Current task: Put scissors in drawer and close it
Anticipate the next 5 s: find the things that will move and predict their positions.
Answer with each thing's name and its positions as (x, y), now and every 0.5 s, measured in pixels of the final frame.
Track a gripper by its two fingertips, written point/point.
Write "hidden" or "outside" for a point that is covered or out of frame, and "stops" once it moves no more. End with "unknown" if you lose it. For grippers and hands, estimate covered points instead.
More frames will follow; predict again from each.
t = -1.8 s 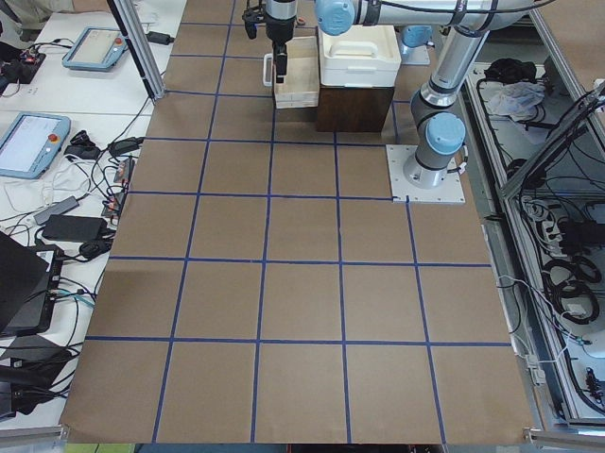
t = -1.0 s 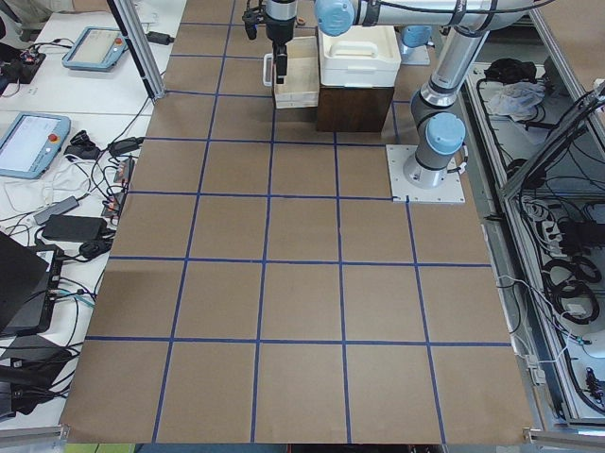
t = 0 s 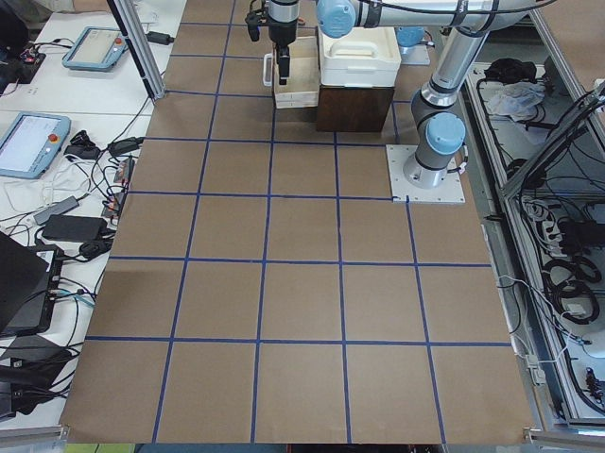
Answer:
robot's right gripper: outside outside outside outside outside (285, 4)/(302, 2) (284, 9)/(301, 6) (284, 10)/(301, 7) (283, 13)/(299, 10) (286, 16)/(301, 14) (288, 16)/(300, 14)

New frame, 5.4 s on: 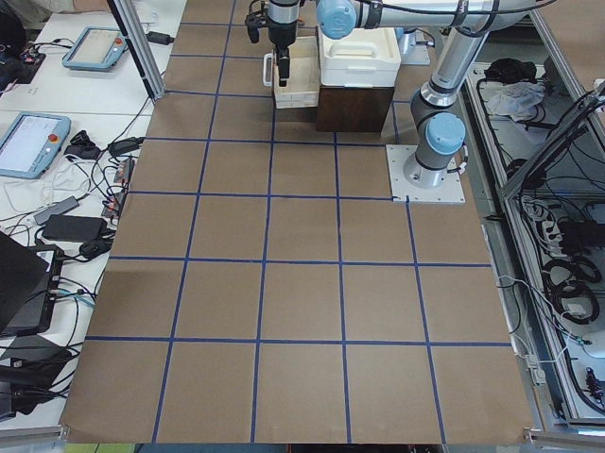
orange-handled scissors: (290, 22) hidden hidden hidden hidden hidden (269, 40) (278, 51) (286, 60) (294, 65) (302, 71)
robot's right gripper: (289, 15)/(297, 14) (289, 14)/(295, 14) (286, 8)/(292, 8) (279, 2)/(285, 2) outside (266, 14)/(274, 14) (266, 32)/(274, 33) (272, 49)/(280, 50) (283, 58)/(291, 58) (293, 63)/(301, 64) (298, 69)/(306, 68)

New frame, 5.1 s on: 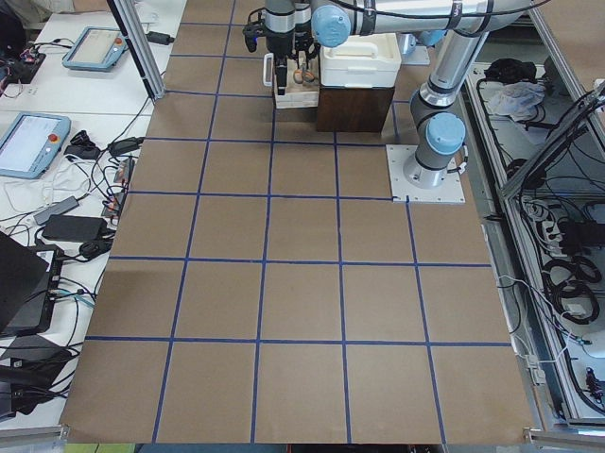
robot's left gripper: (281, 96)/(279, 77) (282, 93)/(280, 75) (281, 90)/(280, 72) (274, 76)/(275, 58) (264, 69)/(266, 51) (252, 67)/(255, 49) (244, 82)/(246, 66) (249, 92)/(251, 76) (256, 92)/(258, 76) (260, 91)/(261, 75) (264, 89)/(265, 73)
robot's right gripper: (299, 69)/(306, 69) (297, 69)/(307, 69) (280, 56)/(304, 56) (266, 27)/(290, 28) outside outside outside outside outside stops

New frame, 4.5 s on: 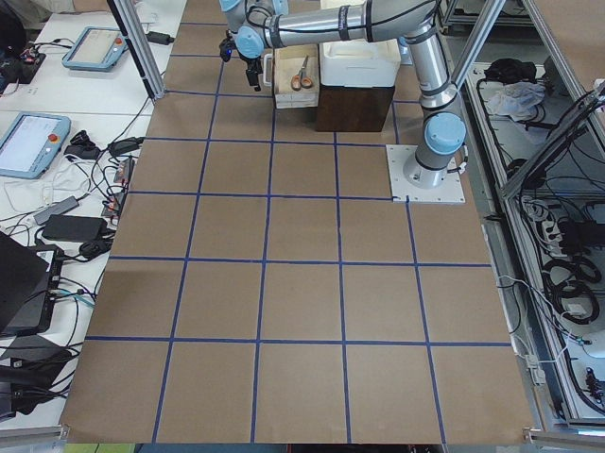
orange-handled scissors: (302, 76) (304, 76) (305, 76) (305, 76) (308, 76) (312, 76) (315, 76) (321, 76) hidden hidden hidden
wooden drawer with white handle: (298, 72) (300, 72) (302, 72) (302, 72) (304, 72) (308, 72) (311, 72) (318, 72) (324, 72) (329, 72) (334, 72)
robot's left gripper: (260, 91)/(262, 75) (265, 89)/(266, 73) (266, 87)/(266, 71) (258, 89)/(258, 73) (264, 94)/(264, 78) (271, 91)/(270, 75) (276, 90)/(275, 73) (282, 90)/(281, 74) (292, 90)/(289, 75) (298, 89)/(294, 74) (304, 88)/(299, 74)

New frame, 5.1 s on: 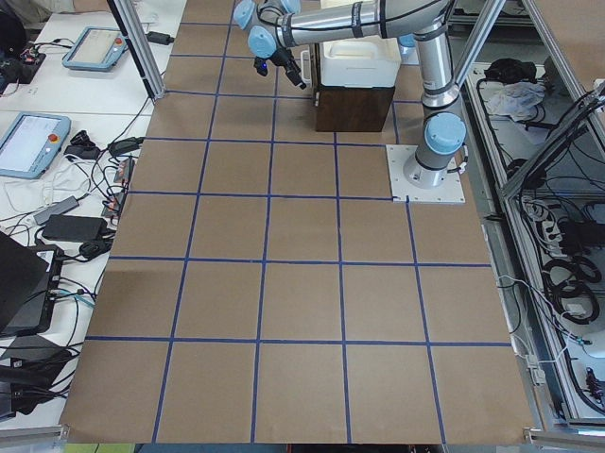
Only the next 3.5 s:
robot's left gripper: (305, 88)/(300, 74) (307, 87)/(302, 74) (309, 86)/(303, 72) (310, 85)/(304, 72) (296, 83)/(289, 68) (260, 83)/(256, 63) (249, 85)/(249, 65) (262, 75)/(262, 55)

